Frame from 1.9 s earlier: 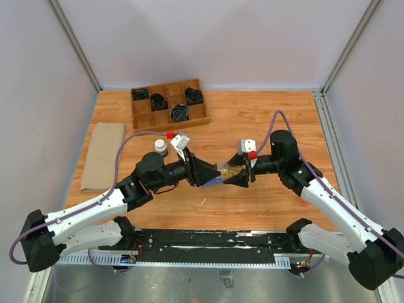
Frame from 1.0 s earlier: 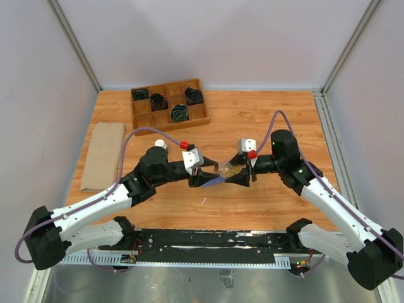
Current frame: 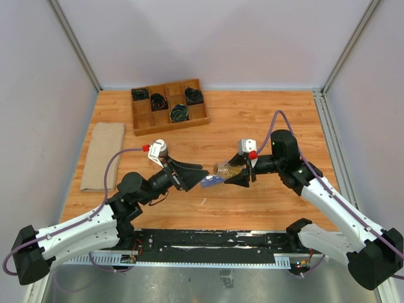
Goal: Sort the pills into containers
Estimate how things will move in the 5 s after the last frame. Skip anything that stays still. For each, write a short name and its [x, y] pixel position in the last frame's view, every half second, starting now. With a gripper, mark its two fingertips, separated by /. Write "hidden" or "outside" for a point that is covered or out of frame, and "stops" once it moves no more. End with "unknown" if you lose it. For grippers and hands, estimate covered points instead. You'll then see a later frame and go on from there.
clear bottle of yellow pills: [228, 170] [228, 170] [228, 170] [228, 170] [228, 170] [228, 170] [228, 170] [228, 170] [215, 168] hidden hidden
robot's left gripper: [202, 165]/[208, 169] [209, 164]/[218, 163] [214, 166]/[222, 166] [217, 166]/[223, 166] [215, 165]/[222, 173] [206, 161]/[216, 171] [214, 162]/[225, 167] [219, 164]/[225, 166] [210, 162]/[217, 164] [164, 163]/[173, 162] [142, 157]/[151, 154]
robot's right gripper: [224, 180]/[224, 167] [224, 180]/[224, 166] [224, 180]/[224, 166] [224, 180]/[224, 166] [224, 181]/[223, 167] [224, 180]/[224, 167] [224, 180]/[224, 167] [224, 180]/[224, 167] [224, 186]/[224, 160] stops

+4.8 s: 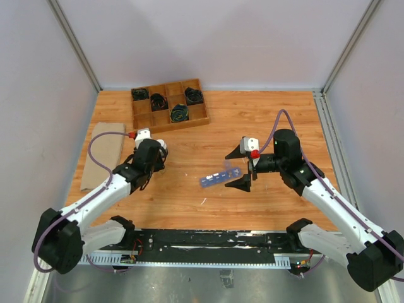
robot's left gripper: [151, 161]/[160, 159] [131, 151]/[139, 147] [126, 139]/[139, 132] [133, 127]/[148, 120] [190, 156]/[199, 169] [202, 164]/[208, 178] [212, 167]/[216, 183] [214, 170]/[218, 185] [218, 167]/[222, 180] [216, 173]/[219, 184] [217, 171]/[220, 181]
robot's right gripper: [225, 184]/[225, 158] [225, 184]/[225, 158] [225, 184]/[225, 158] [225, 179]/[227, 154] [236, 161]/[243, 145] [238, 158]/[246, 143] [237, 159]/[246, 149] stops

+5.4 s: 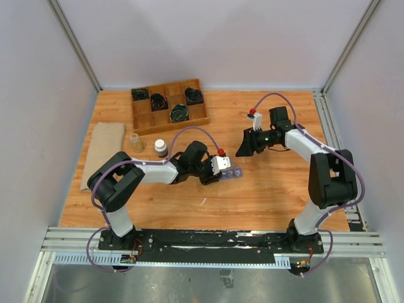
robot's right gripper: [236, 155]/[242, 152] [238, 157]/[238, 156] [234, 162]/[235, 162] [233, 165]/[233, 165] [233, 172]/[233, 172] [233, 174]/[233, 174] [233, 173]/[233, 172] [231, 170]/[231, 170] [233, 180]/[233, 179] [229, 171]/[230, 170] [231, 170]/[232, 167]

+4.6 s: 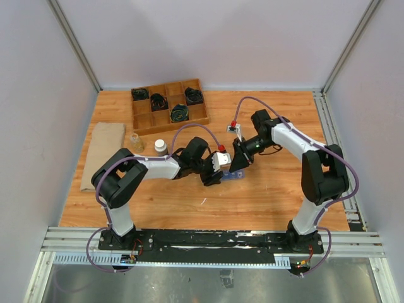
robot's left gripper: [219, 170]/[221, 183] [218, 167]/[222, 183] [204, 167]/[211, 183] [197, 168]/[206, 178] [197, 176]/[203, 179] [201, 176]/[204, 177] [204, 173]/[206, 174] [205, 175]/[206, 177] [206, 175]/[206, 175] [206, 175]/[206, 175] [206, 170]/[206, 170]
robot's right gripper: [230, 171]/[230, 169] [231, 170]/[233, 166] [233, 173]/[236, 162] [239, 190]/[233, 167] [236, 188]/[227, 168] [235, 187]/[228, 168] [234, 186]/[229, 170] [233, 181]/[230, 172] stops

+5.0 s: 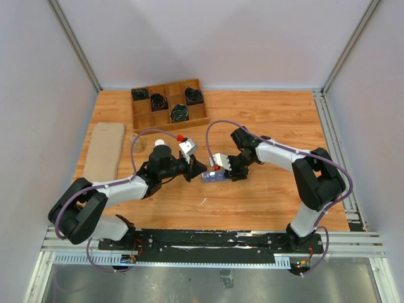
blue pill organizer: [223, 175] [223, 175] [223, 175] [223, 175] [223, 175] [223, 175] [224, 169] [226, 162] stops
robot's left gripper: [207, 169]/[207, 169] [208, 179]/[208, 179] [206, 172]/[207, 173] [200, 175]/[203, 177] [199, 174]/[204, 177] [200, 174]/[206, 177] [200, 173]/[205, 175] [199, 168]/[205, 171] [193, 166]/[199, 171] [177, 134]/[191, 147] [170, 129]/[184, 144]
robot's right gripper: [233, 180]/[230, 172] [233, 180]/[231, 171] [233, 184]/[229, 166] [225, 176]/[223, 164] [220, 176]/[220, 176] [218, 172]/[218, 172] [219, 179]/[219, 179] [225, 167]/[227, 154] [233, 167]/[238, 152] [259, 133]/[275, 112] [277, 126]/[304, 110]

